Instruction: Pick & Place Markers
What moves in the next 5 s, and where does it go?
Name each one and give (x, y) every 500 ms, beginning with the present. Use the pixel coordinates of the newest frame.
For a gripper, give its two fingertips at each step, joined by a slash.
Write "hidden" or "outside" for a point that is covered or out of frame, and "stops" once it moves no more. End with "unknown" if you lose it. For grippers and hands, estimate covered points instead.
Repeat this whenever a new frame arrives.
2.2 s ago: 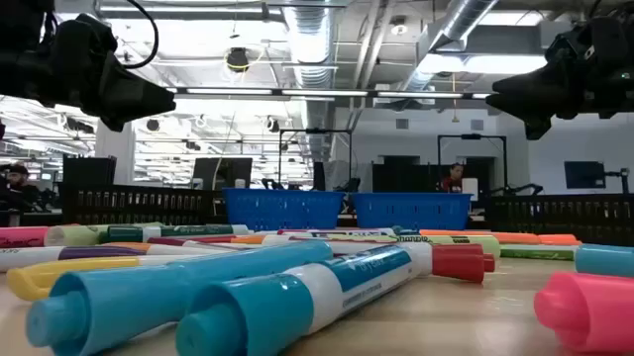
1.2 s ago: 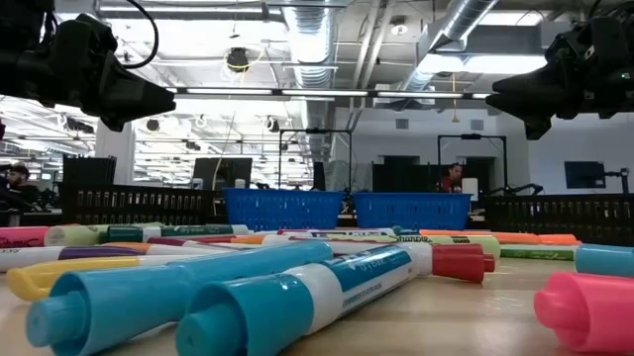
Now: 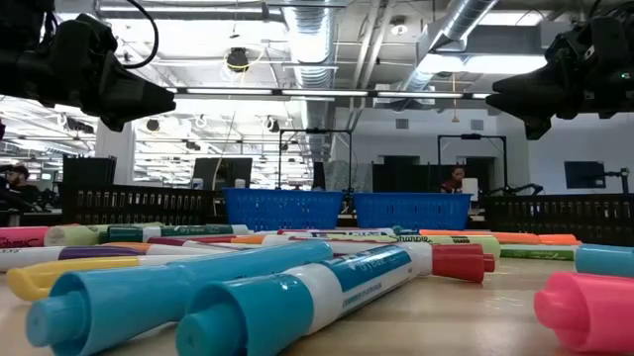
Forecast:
robot's left gripper: (176, 107)/(173, 99) (176, 107)/(173, 99) (176, 107)/(173, 99) (176, 107)/(173, 99) (178, 94)/(175, 86) (174, 38)/(169, 23) (203, 8)/outside (237, 70)/(234, 52) (242, 96)/(239, 79) (253, 107)/(248, 90) (102, 158)/(64, 131)
robot's right gripper: (490, 92)/(484, 102) (490, 92)/(484, 102) (490, 92)/(484, 102) (490, 92)/(484, 102) (490, 92)/(484, 102) (490, 92)/(484, 102) (490, 92)/(484, 102) (489, 73)/(484, 84) (489, 44)/(486, 56) (456, 20)/(450, 35) (400, 36)/(397, 50)

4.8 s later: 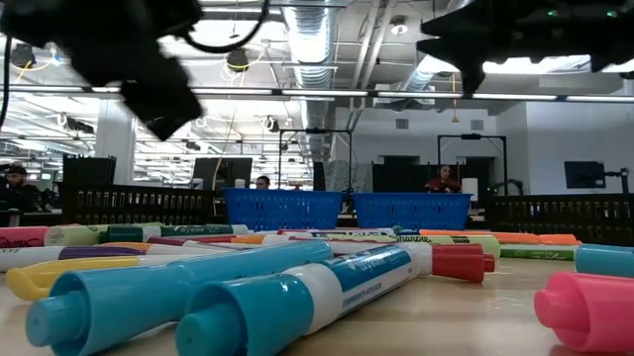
purple-capped white marker: (65, 257) (65, 257) (65, 257) (121, 194) (176, 130) hidden hidden hidden hidden hidden hidden
robot's left gripper: (184, 109)/(160, 81) (67, 220)/(24, 202) (28, 289)/outside (50, 270)/(41, 270) (180, 116)/(178, 115) (160, 186)/(160, 186) (165, 186)/(165, 185) (218, 117)/(216, 110) (155, 111)/(131, 94) (162, 210)/(136, 205) (169, 248)/(140, 250)
robot's right gripper: (417, 31)/(414, 46) (385, 41)/(383, 52) (381, 58)/(379, 68) (381, 59)/(380, 69) (381, 57)/(379, 67) (381, 57)/(379, 67) (381, 60)/(380, 70) (341, 106)/(341, 116) (298, 146)/(299, 154) (307, 179)/(308, 184) (310, 181)/(310, 186)

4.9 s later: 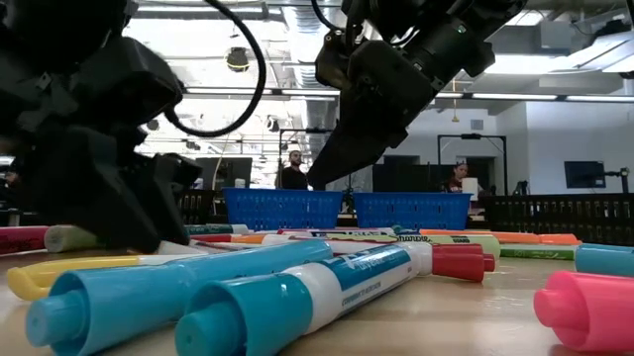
orange-capped white marker: (174, 250) (171, 250) (168, 250) (164, 249) (162, 249) (168, 181) (168, 144) hidden hidden hidden hidden
yellow-capped white marker: (117, 273) (117, 273) (117, 273) (117, 273) (117, 273) (117, 273) (117, 273) (117, 273) (116, 273) (112, 274) (124, 260)
robot's left gripper: (170, 248)/(141, 250) (154, 251)/(144, 252) (154, 243)/(153, 243) (151, 262)/(115, 262) (141, 274)/(132, 275) (170, 164)/(165, 163) (160, 167)/(159, 166) (150, 191)/(150, 191) (183, 142)/(183, 136) (184, 136)/(183, 130) (184, 135)/(184, 129)
robot's right gripper: (310, 181)/(310, 186) (311, 182)/(311, 186) (311, 182)/(311, 186) (311, 182)/(311, 186) (311, 182)/(311, 186) (311, 182)/(311, 186) (293, 162)/(295, 168) (280, 86)/(273, 101) (210, 127)/(199, 148) (182, 295)/(172, 296) (184, 296)/(181, 296)

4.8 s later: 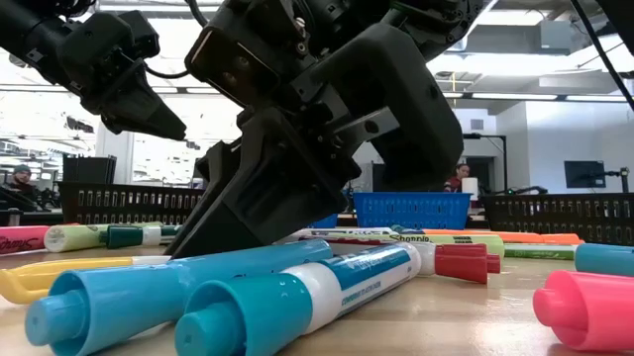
yellow-capped white marker: (110, 275) (146, 237) (182, 200) (211, 170) (210, 169) (210, 166) (195, 154) (168, 147) hidden hidden hidden
robot's left gripper: (184, 136)/(183, 130) (196, 112)/(195, 102) (196, 124)/(189, 115) (207, 170)/(195, 164) (206, 171)/(201, 169) (206, 170)/(203, 169) (187, 148)/(184, 146) (164, 157)/(164, 156) (153, 190)/(154, 190) (191, 147)/(192, 142) (194, 143)/(195, 138)
robot's right gripper: (186, 303)/(177, 300) (180, 221)/(178, 222) (227, 182)/(228, 180) (219, 170)/(221, 169) (219, 170)/(221, 169) (219, 170)/(223, 167) (258, 207)/(267, 200) (271, 215)/(278, 207) (270, 214)/(276, 207) (261, 224)/(265, 220) (263, 251)/(265, 248)

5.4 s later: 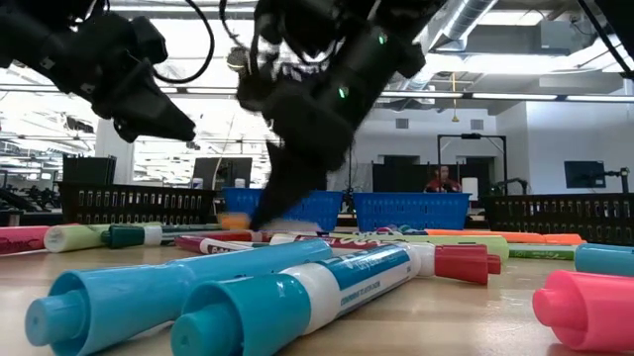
orange-capped white marker: (266, 224) (225, 154) (193, 122) (189, 146) hidden hidden hidden hidden hidden hidden hidden
robot's left gripper: (193, 136)/(191, 128) (193, 120)/(191, 112) (205, 61)/(206, 53) (206, 63)/(207, 55) (206, 63)/(206, 55) (224, 74)/(219, 62) (298, 125)/(296, 117) (287, 207)/(288, 207) (277, 193)/(277, 192) (277, 195)/(278, 195) (281, 216)/(284, 217)
robot's right gripper: (253, 226)/(254, 226) (212, 153)/(214, 154) (171, 117)/(175, 118) (177, 139)/(184, 141) (177, 134)/(189, 139) (364, 35)/(363, 48) (508, 105)/(502, 110) (479, 120)/(475, 126) (473, 113)/(470, 119) stops

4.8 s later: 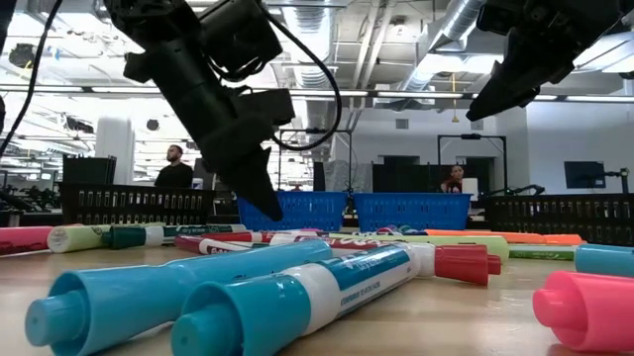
pink-capped white marker: (287, 233) (293, 232) (287, 176) (189, 175) hidden hidden hidden hidden hidden hidden hidden
robot's left gripper: (276, 217)/(278, 219) (278, 242)/(280, 246) (282, 191)/(282, 191) (168, 159)/(169, 159) (128, 204)/(130, 204) (165, 161)/(167, 156) (206, 164)/(204, 158) (237, 156)/(229, 151) (259, 168)/(239, 160) (280, 165)/(269, 159) (227, 201)/(202, 197)
robot's right gripper: (472, 111)/(469, 118) (471, 110)/(468, 117) (471, 110)/(467, 117) (470, 109)/(467, 116) (469, 107)/(465, 114) (469, 107)/(465, 114) (466, 103)/(462, 111) (466, 103)/(462, 111) (465, 103)/(461, 110) (458, 137)/(451, 142) (451, 138)/(445, 144)

